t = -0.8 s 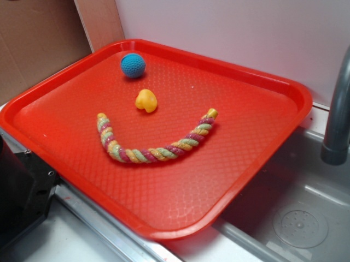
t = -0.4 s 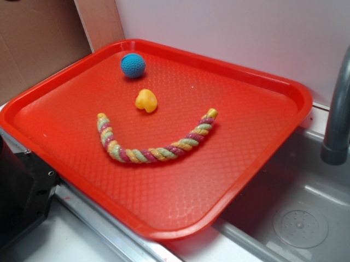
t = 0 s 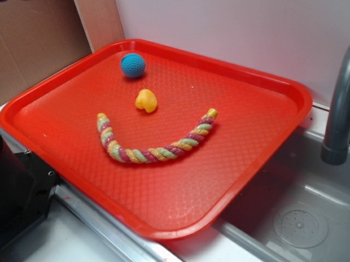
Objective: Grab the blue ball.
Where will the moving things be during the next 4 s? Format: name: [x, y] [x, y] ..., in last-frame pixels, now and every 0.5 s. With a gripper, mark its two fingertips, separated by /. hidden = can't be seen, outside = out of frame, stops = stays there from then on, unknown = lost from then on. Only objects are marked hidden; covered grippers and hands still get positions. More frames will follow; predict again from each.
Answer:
blue dimpled ball: [133, 65] [133, 65] [133, 65] [133, 65] [134, 65] [137, 66] [131, 62] [109, 50] [88, 39]
robot's right gripper: outside [45, 15]/[87, 4] [82, 37]/[122, 26] [95, 56]/[131, 47] [105, 67]/[140, 59] [120, 70]/[146, 65] [126, 70]/[141, 67] [115, 60]/[128, 60] [82, 37]/[94, 37]

